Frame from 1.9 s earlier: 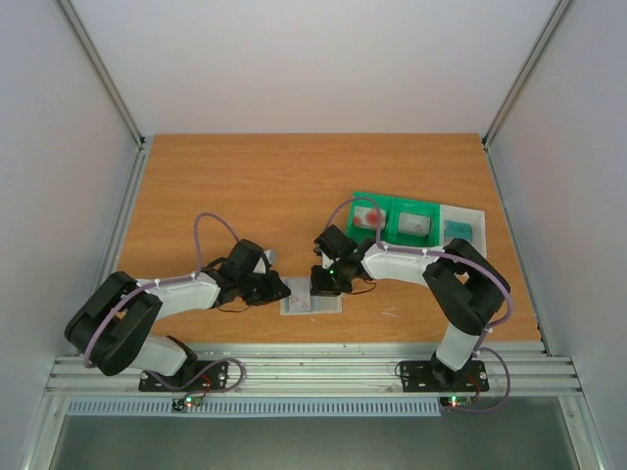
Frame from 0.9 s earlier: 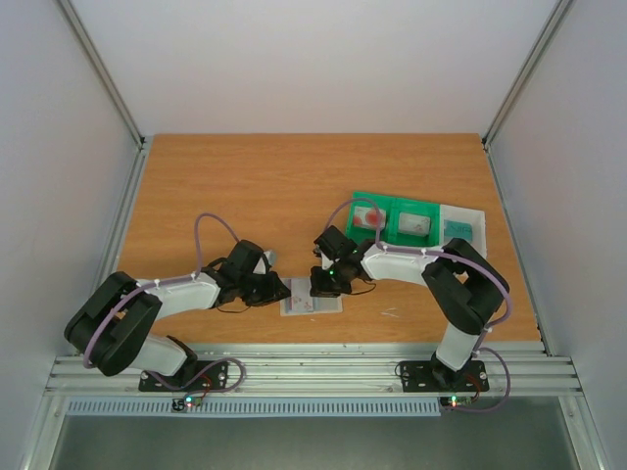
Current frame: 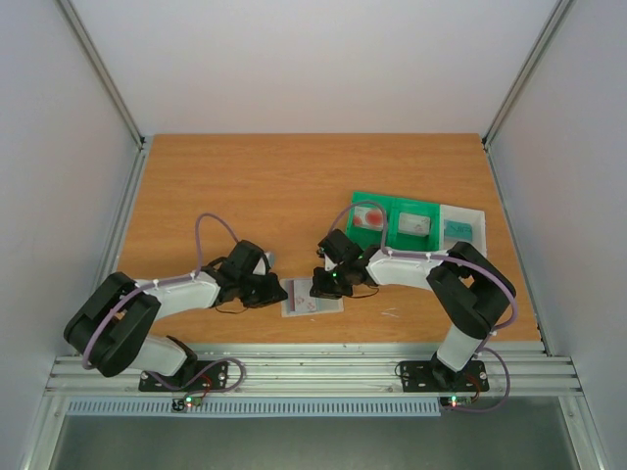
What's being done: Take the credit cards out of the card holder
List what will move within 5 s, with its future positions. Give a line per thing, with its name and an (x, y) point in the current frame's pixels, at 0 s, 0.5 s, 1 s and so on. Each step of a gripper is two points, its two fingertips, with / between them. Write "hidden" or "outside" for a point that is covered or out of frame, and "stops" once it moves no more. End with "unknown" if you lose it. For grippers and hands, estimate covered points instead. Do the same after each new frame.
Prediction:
white floral credit card: (306, 295) (305, 295) (306, 295) (309, 295) (313, 294) (317, 292) (320, 292) (317, 301) (306, 303) (305, 300) (306, 289)
robot's left gripper: (286, 297)/(288, 297) (289, 289)/(292, 288) (294, 290)/(295, 290) (295, 290)/(295, 290) (295, 290)/(295, 290) (295, 290)/(295, 289) (292, 290)/(297, 288) (297, 278)/(308, 278) (295, 287)/(304, 289) (299, 292)/(302, 293) (305, 286)/(305, 286)
robot's right gripper: (311, 296)/(314, 295) (311, 295)/(313, 295) (314, 296)/(315, 296) (314, 296)/(317, 295) (317, 293)/(317, 293) (323, 289)/(323, 289) (330, 287)/(330, 287) (326, 298)/(326, 298) (315, 296)/(315, 296) (314, 295)/(314, 295) (315, 293)/(318, 288)

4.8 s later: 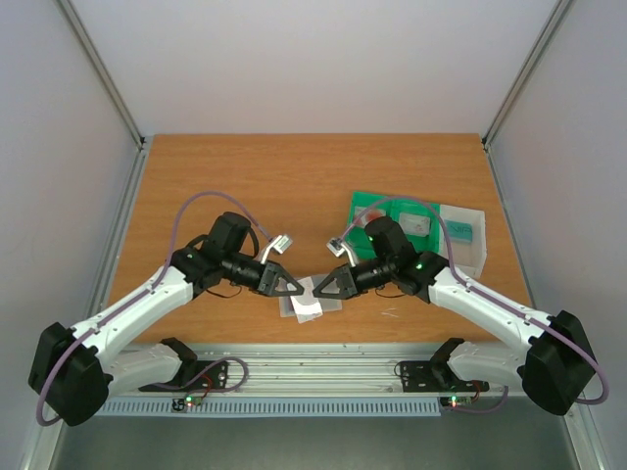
white floral credit card: (306, 300) (306, 272) (304, 246) (299, 242) (297, 245) (296, 262) (295, 258) (294, 249) (293, 243) stops
robot's left gripper: (303, 292)/(303, 292) (308, 270)/(308, 270) (298, 242)/(298, 242) (290, 238)/(290, 238) (290, 241)/(292, 239) (296, 250)/(296, 250) (292, 242)/(292, 242) (290, 232)/(290, 232) stops
robot's right gripper: (315, 295)/(315, 294) (316, 278)/(324, 272) (313, 261)/(328, 256) (306, 251)/(311, 251) (306, 256)/(306, 256) (310, 278)/(310, 276) (307, 275)/(311, 272) (310, 265)/(317, 262) (312, 260)/(317, 259) (310, 257)/(313, 256) (311, 255)/(311, 255)

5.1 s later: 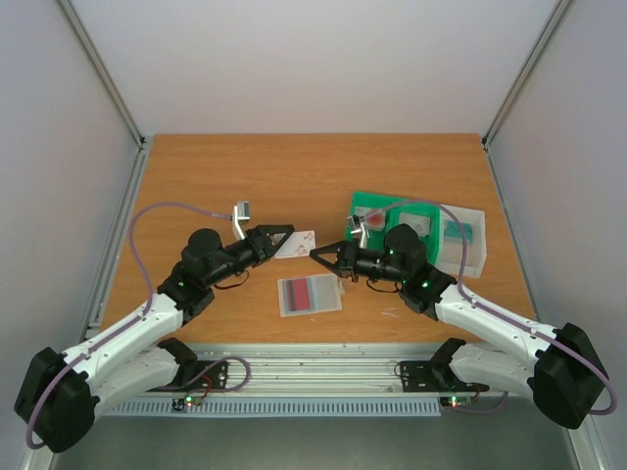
white floral credit card: (295, 245) (305, 254) (343, 231) (393, 220) (419, 217) (419, 216) (413, 217) (413, 218) (413, 219) stops
robot's left gripper: (290, 231)/(293, 228) (273, 240)/(290, 231) (264, 246)/(287, 242) (262, 251)/(286, 249) (261, 256)/(286, 253) (263, 260)/(288, 255) stops
robot's right gripper: (311, 255)/(311, 255) (321, 263)/(321, 263) (356, 240)/(356, 240) (403, 226)/(403, 226) (428, 217)/(428, 217) (424, 214)/(424, 214) (415, 214)/(415, 214) (412, 217)/(414, 218) (415, 216)/(418, 217) (419, 216)/(424, 217) (417, 212)/(431, 217)

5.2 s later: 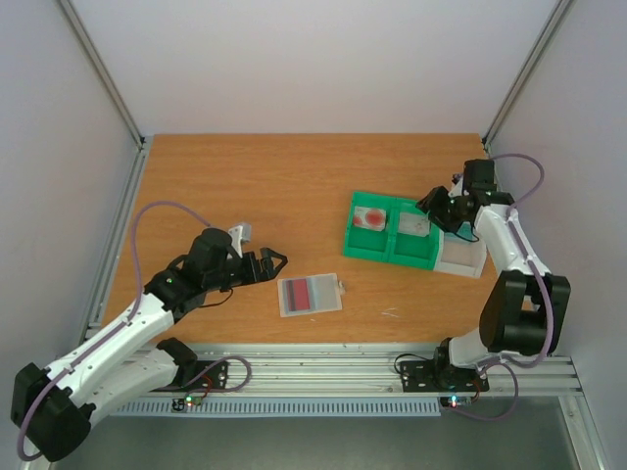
robot's left gripper: (260, 265)/(287, 261) (273, 275)/(294, 271) (281, 287)/(292, 283) (284, 288)/(295, 284) (288, 289)/(289, 289) (285, 291)/(285, 291) (283, 292)/(286, 292) (289, 287)/(297, 284) (292, 289)/(301, 285) (289, 288)/(295, 285) (283, 288)/(293, 282)
robot's right gripper: (415, 208)/(429, 214) (384, 233)/(397, 235) (338, 262)/(348, 261) (315, 281)/(322, 279) (305, 294)/(309, 293) (310, 294)/(310, 294) (312, 294)/(312, 294) (312, 298)/(313, 298) (313, 299)/(313, 299) (311, 300)/(311, 300) (305, 300)/(305, 300)

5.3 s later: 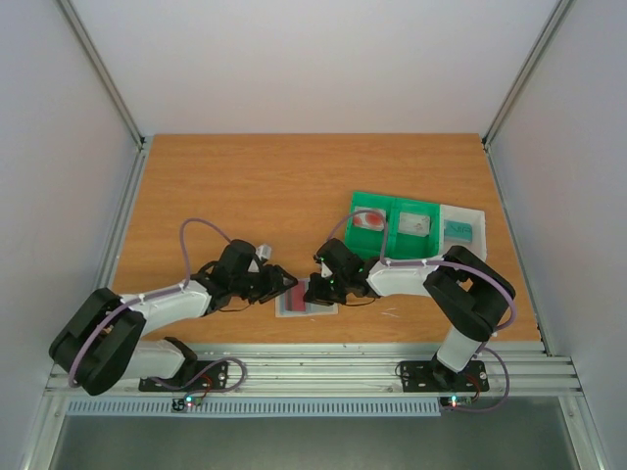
robot's left gripper: (287, 288)/(297, 282) (284, 290)/(298, 284) (285, 291)/(299, 285) (287, 290)/(297, 284) (291, 286)/(300, 281) (296, 285)/(304, 280) (299, 287)/(307, 281) (302, 289)/(310, 283) (310, 287)/(318, 282) (317, 289)/(326, 283) (309, 291)/(319, 286)
robot's right gripper: (305, 300)/(305, 300) (305, 300)/(305, 300) (305, 300)/(305, 300) (305, 300)/(305, 300) (306, 300)/(306, 300) (307, 300)/(307, 300) (309, 301)/(310, 301) (312, 298)/(314, 297) (334, 290)/(338, 288) (346, 291)/(351, 289) (341, 295)/(347, 292)

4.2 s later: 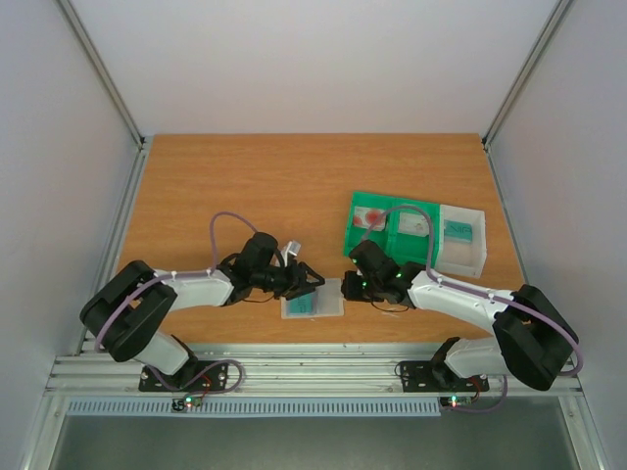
robot's left gripper: (316, 288)/(324, 282) (315, 289)/(324, 284) (306, 291)/(316, 286) (301, 290)/(312, 286) (302, 290)/(312, 286) (303, 292)/(313, 288) (305, 292)/(312, 288) (304, 292)/(313, 288) (305, 292)/(311, 289) (307, 291)/(307, 291) (306, 290)/(306, 290)
robot's right gripper: (343, 290)/(348, 288) (346, 292)/(351, 290) (338, 296)/(345, 294) (333, 299)/(338, 298) stops

